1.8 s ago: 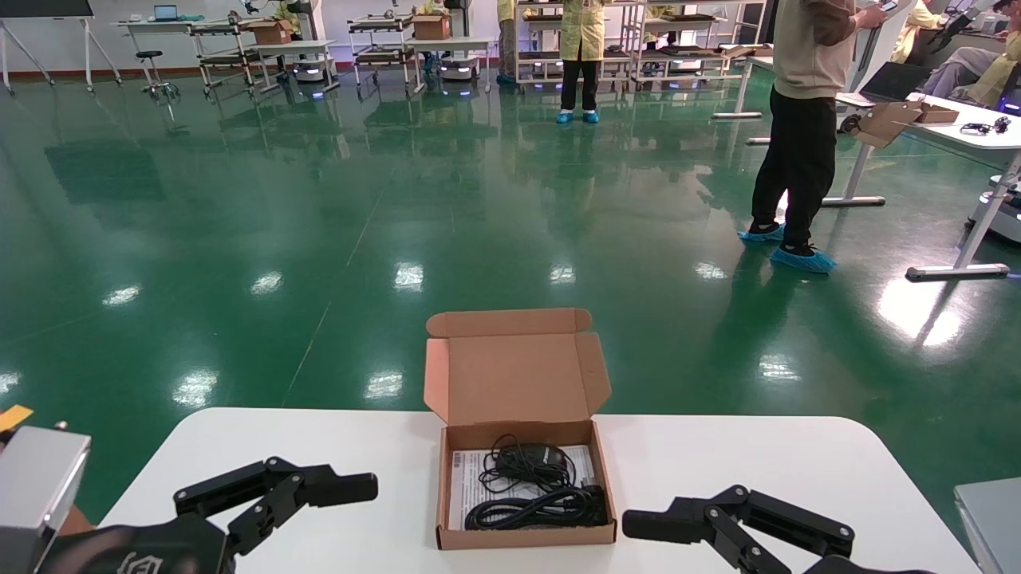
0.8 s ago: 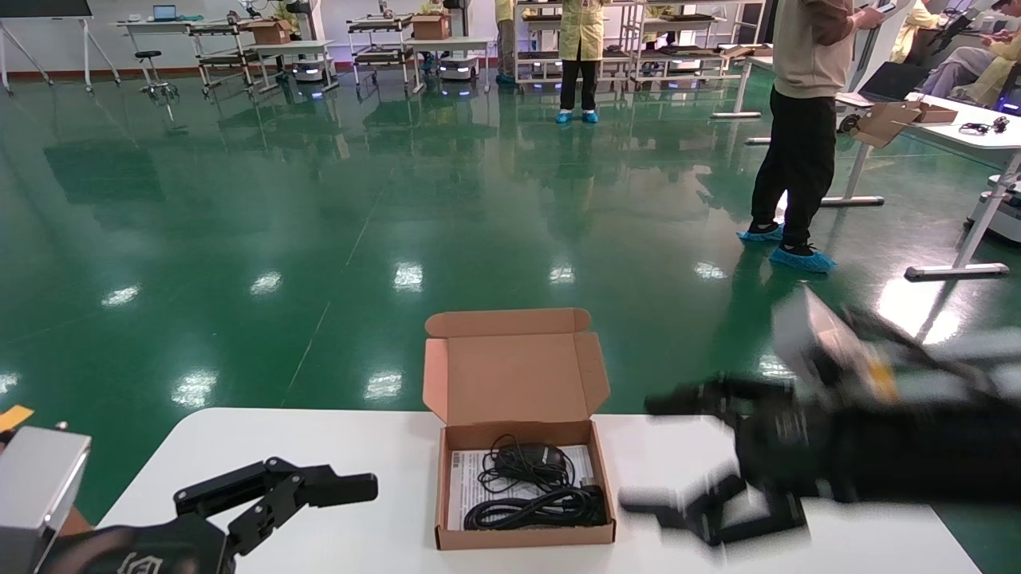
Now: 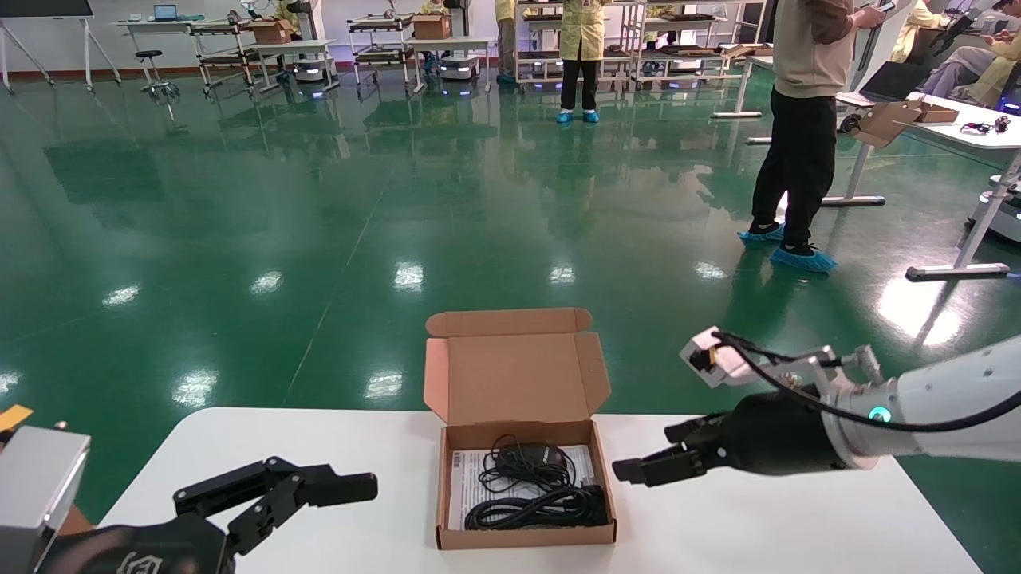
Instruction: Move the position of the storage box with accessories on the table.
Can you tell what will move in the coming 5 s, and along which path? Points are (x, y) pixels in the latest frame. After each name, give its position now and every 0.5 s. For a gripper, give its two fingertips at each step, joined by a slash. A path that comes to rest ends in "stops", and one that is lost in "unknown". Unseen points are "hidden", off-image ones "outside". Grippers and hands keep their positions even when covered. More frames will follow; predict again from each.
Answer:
open cardboard box with cables: (520, 434) (520, 434) (520, 434) (520, 434) (520, 434) (520, 434) (520, 434) (520, 434) (519, 435) (512, 443) (506, 451)
robot's right gripper: (619, 465)/(657, 434) (590, 459)/(628, 427) (581, 418)/(625, 412) (585, 426)/(631, 425) (591, 460)/(640, 458) (592, 475)/(641, 472) (594, 491)/(643, 489) (595, 498)/(644, 495) (597, 497)/(639, 493) (604, 498)/(626, 496) (613, 504)/(620, 504)

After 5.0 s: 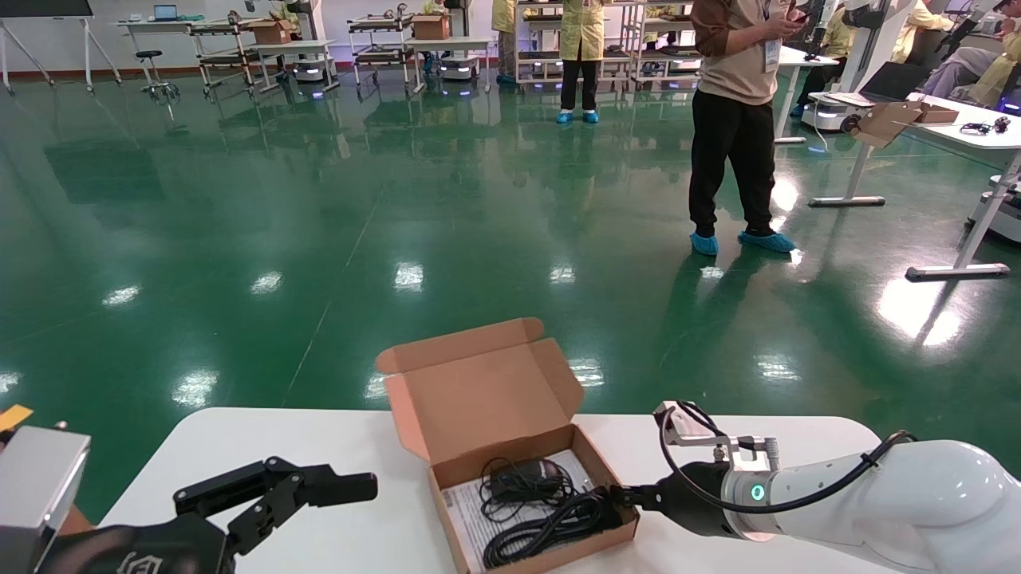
open cardboard box with cables: (506, 451) (537, 413) (568, 376) (600, 338) (747, 324) (855, 340) (862, 419) (882, 451) (872, 457) (861, 463) (858, 466)
robot's right gripper: (613, 504)/(620, 504) (624, 493)/(627, 493) (644, 449)/(647, 449) (727, 387)/(730, 387) (869, 368)/(872, 367) (987, 402)/(991, 402) outside outside (1002, 531)/(1006, 531) (1000, 542)/(1005, 543) (1000, 542)/(1005, 543)

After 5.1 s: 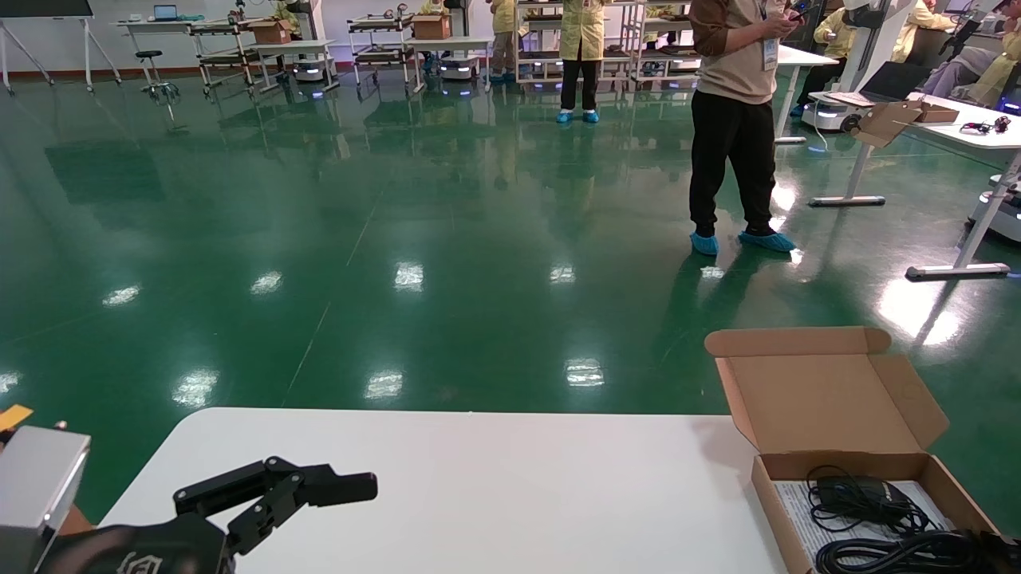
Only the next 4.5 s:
robot's right gripper: (999, 540)/(1005, 540) (981, 521)/(1001, 522) (949, 500)/(998, 503) (927, 482)/(993, 487) (919, 461)/(986, 467) (912, 461)/(978, 466) (831, 446)/(881, 439) (749, 452)/(785, 424) (688, 506)/(710, 443) outside/(652, 532)

